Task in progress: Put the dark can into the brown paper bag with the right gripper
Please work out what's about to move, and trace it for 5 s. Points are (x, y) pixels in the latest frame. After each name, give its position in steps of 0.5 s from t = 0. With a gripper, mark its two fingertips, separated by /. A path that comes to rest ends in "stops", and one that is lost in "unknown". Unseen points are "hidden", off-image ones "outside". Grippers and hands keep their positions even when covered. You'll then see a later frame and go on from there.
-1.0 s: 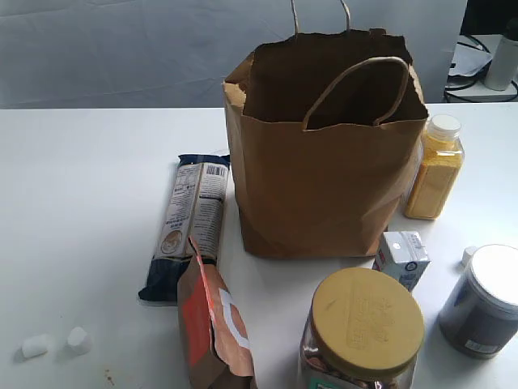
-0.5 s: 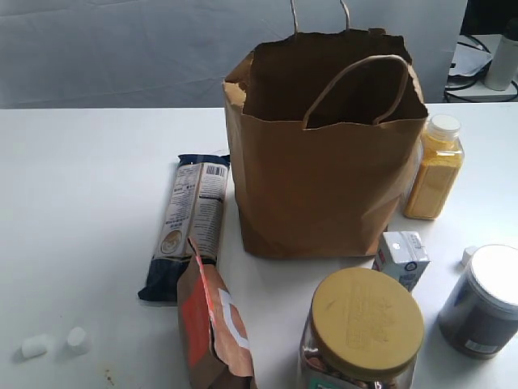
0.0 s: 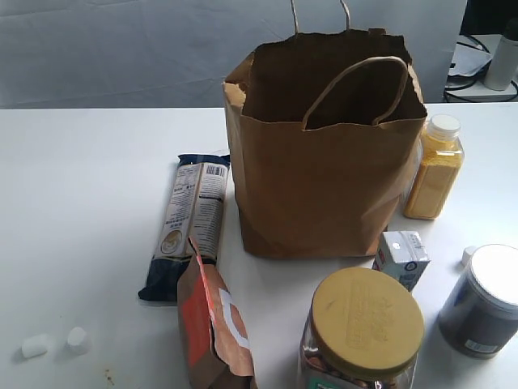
dark can with silver lid: (484, 301) (484, 301) (484, 301) (484, 301) (487, 301) (508, 209) hidden (355, 96) (349, 110) hidden hidden
right gripper: outside outside (467, 246)/(516, 250) (445, 293)/(516, 298) (456, 301)/(516, 308) (489, 203)/(516, 211) outside (315, 90)/(396, 95) (302, 97)/(405, 99) (300, 88)/(407, 91) outside

